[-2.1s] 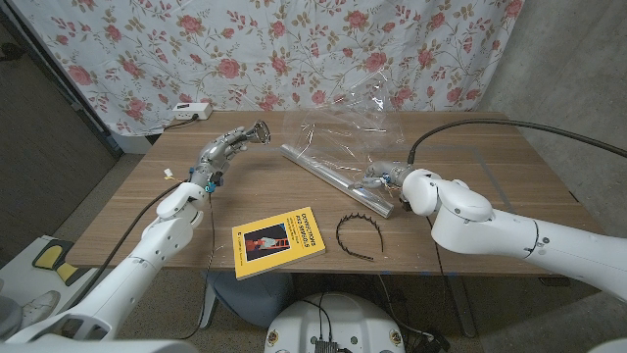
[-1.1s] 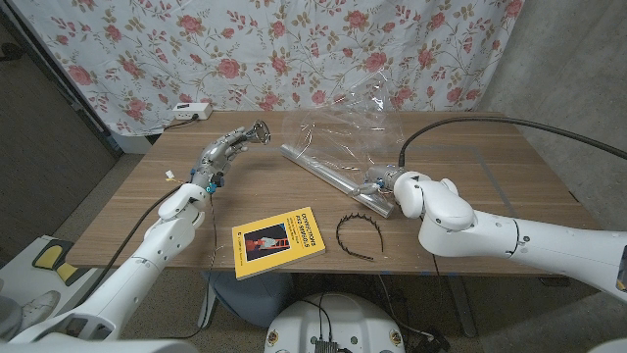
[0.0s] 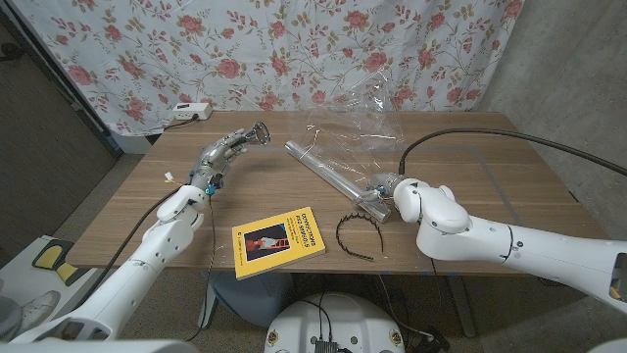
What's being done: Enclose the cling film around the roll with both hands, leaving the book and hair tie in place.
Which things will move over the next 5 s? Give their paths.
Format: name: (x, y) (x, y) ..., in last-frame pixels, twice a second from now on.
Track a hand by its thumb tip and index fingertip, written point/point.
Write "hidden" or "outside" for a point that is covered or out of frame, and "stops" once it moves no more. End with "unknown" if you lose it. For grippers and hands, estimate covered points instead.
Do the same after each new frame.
clear cling film roll: (337, 181) (336, 181) (336, 182) (337, 182) (339, 181) (342, 181) (346, 181) (346, 179) (347, 167) (348, 156) (347, 150)
right hand: (353, 202)/(365, 188) (354, 203)/(364, 188) (356, 205)/(363, 189) (358, 206)/(363, 189) (361, 207)/(363, 188) (365, 208)/(366, 187) (372, 208)/(371, 187) (375, 203)/(373, 180) (377, 186)/(375, 165) (379, 170)/(376, 150) (379, 160)/(376, 142)

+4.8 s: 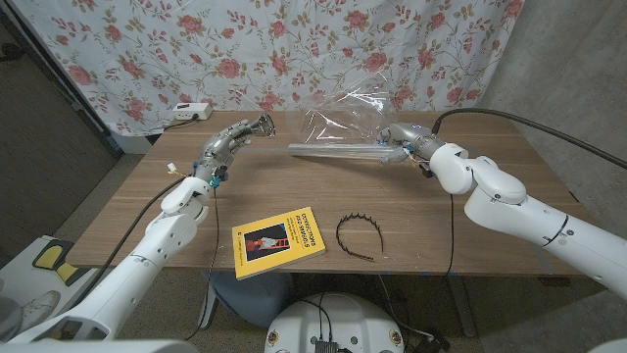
clear cling film roll: (348, 151) (347, 149) (346, 147) (346, 145) (345, 137) (343, 124) (341, 111) (337, 100) (330, 91) (325, 88) (320, 88)
chrome piece with round base: (259, 126) (258, 129) (257, 130) (256, 130) (256, 130) (258, 128) (259, 126) (262, 124) (270, 124) (283, 128) (294, 130)
left hand: (250, 142)/(260, 125) (249, 144)/(259, 127) (248, 145)/(258, 128) (248, 146)/(257, 129) (247, 146)/(257, 129) (248, 143)/(259, 127) (250, 141)/(260, 125) (252, 137)/(263, 122) (260, 137)/(272, 123) (273, 140)/(284, 127) (284, 142)/(296, 129)
right hand: (380, 161)/(377, 143) (378, 160)/(375, 141) (376, 156)/(372, 138) (374, 153)/(370, 135) (374, 148)/(370, 129) (375, 138)/(372, 118) (376, 127)/(373, 107) (376, 117)/(372, 97) (373, 109)/(368, 88) (369, 106)/(363, 84) (364, 106)/(359, 85)

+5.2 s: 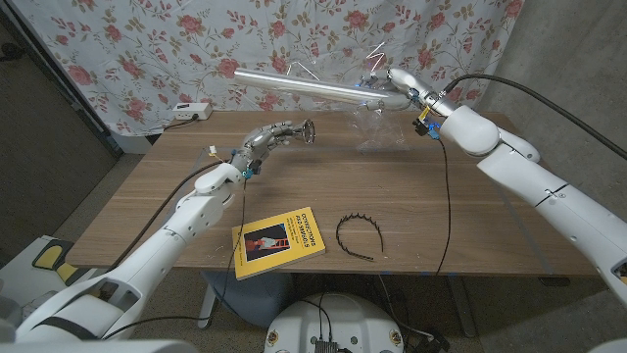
clear cling film roll: (318, 88) (306, 94) (300, 102) (294, 111) (294, 116) (298, 116) (302, 110) (301, 106) (301, 115) (303, 129) (305, 138)
chrome piece with round base: (299, 130) (307, 131) (313, 129) (318, 126) (319, 125) (322, 125) (326, 127) (332, 128) (335, 127) stops
left hand: (288, 142)/(301, 129) (296, 142)/(308, 130) (302, 138)/(314, 127) (306, 134)/(319, 124) (308, 132)/(320, 123) (310, 133)/(323, 123) (314, 134)/(327, 125) (320, 135)/(333, 126) (323, 134)/(336, 124) stops
right hand: (362, 106)/(357, 85) (352, 111)/(347, 90) (346, 118)/(341, 96) (340, 126)/(336, 104) (341, 130)/(336, 109) (345, 131)/(340, 110) (348, 126)/(343, 105) (348, 122)/(343, 100) (349, 128)/(343, 106) (350, 139)/(344, 117) (353, 147)/(345, 126)

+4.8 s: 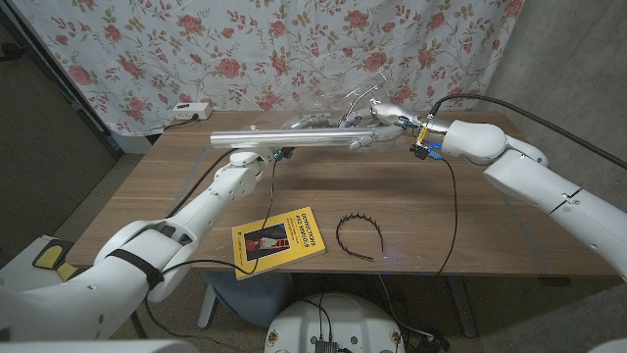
clear cling film roll: (304, 137) (305, 135) (302, 128) (303, 139) (305, 149) (310, 155) (315, 156) (320, 155) (324, 157) stops
right hand: (351, 145)/(344, 124) (356, 146)/(347, 125) (361, 141)/(350, 121) (362, 146)/(351, 127) (364, 151)/(353, 134) (369, 158)/(355, 141) (373, 162)/(359, 143) (375, 164)/(362, 145) (379, 169)/(366, 147) stops

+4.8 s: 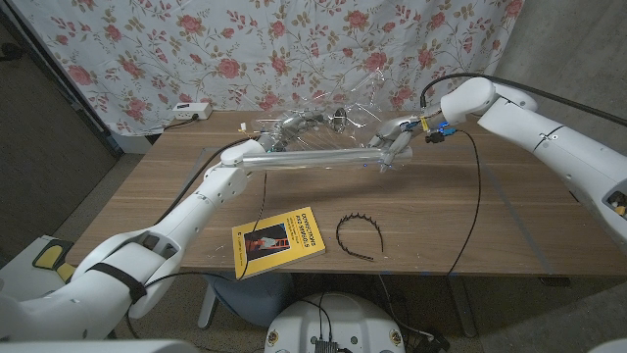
chrome piece with round base: (330, 120) (330, 120) (329, 118) (327, 117) (326, 116) (324, 114) (323, 111) (322, 102) (316, 102) stops
left hand: (318, 127)/(329, 117) (318, 127)/(329, 117) (317, 126)/(328, 115) (316, 125)/(326, 114) (315, 124)/(325, 113) (312, 122)/(323, 111) (312, 119)/(322, 108) (309, 110)/(318, 99) (303, 110)/(312, 99) (297, 111)/(306, 99) (298, 109)/(307, 97)
right hand: (382, 170)/(367, 148) (383, 167)/(367, 147) (383, 164)/(367, 145) (384, 160)/(368, 142) (385, 158)/(369, 140) (384, 155)/(369, 135) (383, 153)/(369, 133) (383, 152)/(369, 131) (381, 151)/(367, 131) (376, 150)/(362, 132) (375, 147)/(361, 130)

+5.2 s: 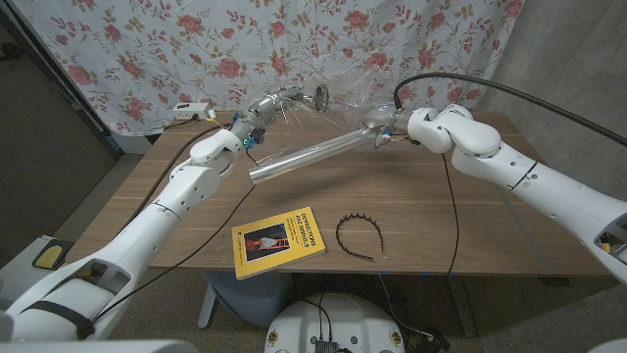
clear cling film roll: (320, 152) (321, 152) (317, 157) (315, 163) (315, 168) (317, 158) (317, 159) (319, 157) (321, 139) (321, 126) (321, 120)
right hand: (375, 146)/(361, 128) (374, 149)/(361, 129) (370, 150)/(356, 131) (365, 151)/(351, 131) (365, 149)/(349, 130) (367, 143)/(350, 123) (366, 141)/(350, 122) (368, 135)/(353, 119) (370, 122)/(356, 107) (370, 115)/(357, 101) (368, 112)/(357, 97)

